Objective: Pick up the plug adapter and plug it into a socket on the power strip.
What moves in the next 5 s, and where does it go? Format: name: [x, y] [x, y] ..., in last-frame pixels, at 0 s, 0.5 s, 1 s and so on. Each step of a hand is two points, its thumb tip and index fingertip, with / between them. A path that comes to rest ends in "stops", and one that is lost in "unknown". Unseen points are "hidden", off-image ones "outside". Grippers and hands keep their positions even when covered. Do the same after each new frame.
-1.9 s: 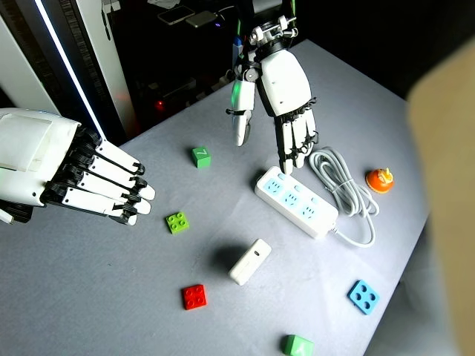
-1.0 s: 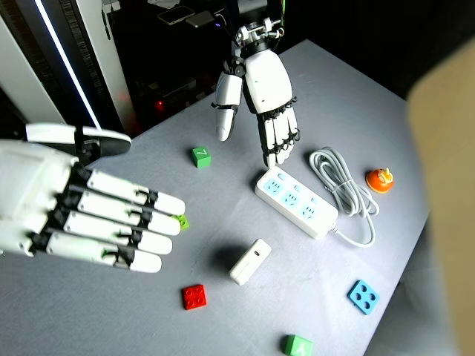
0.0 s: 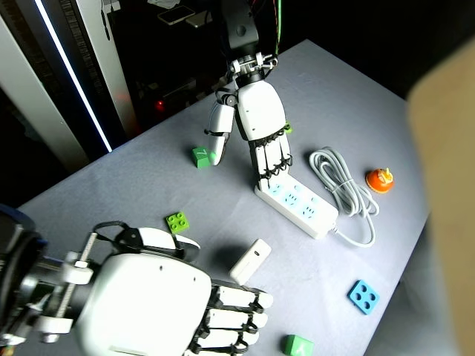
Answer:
left white robot hand: [198, 251]/[271, 300] [232, 245]/[298, 290] [238, 249]/[298, 292] [241, 249]/[299, 290] [245, 250]/[300, 286] [246, 251]/[298, 283] [246, 251]/[296, 283] [243, 251]/[286, 281] [239, 254]/[261, 271] [235, 254]/[257, 272] [266, 256]/[289, 274]
right white robot hand: [214, 164]/[264, 191] [214, 166]/[268, 193] [207, 161]/[264, 189] stops

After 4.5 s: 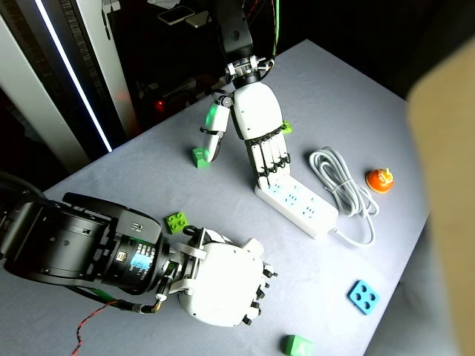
left white robot hand: [235, 254]/[257, 272] [266, 256]/[289, 274] [297, 258]/[322, 277] [328, 238]/[353, 253] [343, 204]/[367, 214] [335, 199]/[359, 209] [340, 176]/[365, 183] [338, 178]/[362, 185] [333, 186]/[357, 196] [329, 195]/[352, 206] [323, 198]/[346, 209]

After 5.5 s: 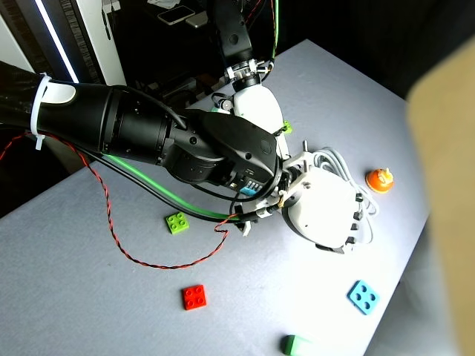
left white robot hand: [318, 201]/[341, 211] [318, 202]/[341, 213] [318, 201]/[340, 212] [318, 204]/[340, 214] [316, 203]/[338, 214] [313, 202]/[335, 212] [308, 200]/[330, 210] [306, 199]/[329, 209] [309, 200]/[332, 210] stops

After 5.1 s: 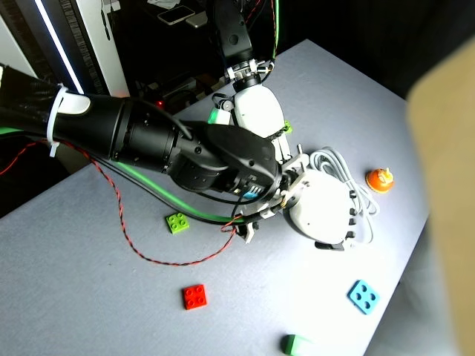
left white robot hand: [311, 202]/[333, 211] [310, 203]/[332, 213] [308, 204]/[330, 214] [306, 204]/[331, 215] [300, 202]/[335, 212] [299, 196]/[351, 208] [299, 172]/[373, 207] [268, 154]/[344, 216] [232, 122]/[303, 195] [207, 128]/[262, 188] [182, 134]/[221, 182]
right white robot hand: [209, 163]/[266, 190] [209, 163]/[266, 190] [210, 163]/[266, 190] [210, 163]/[266, 190] [212, 164]/[268, 190] [215, 163]/[270, 190] [229, 159]/[286, 184] [238, 153]/[300, 184] [254, 148]/[314, 183] [272, 149]/[316, 169] [291, 149]/[317, 155]

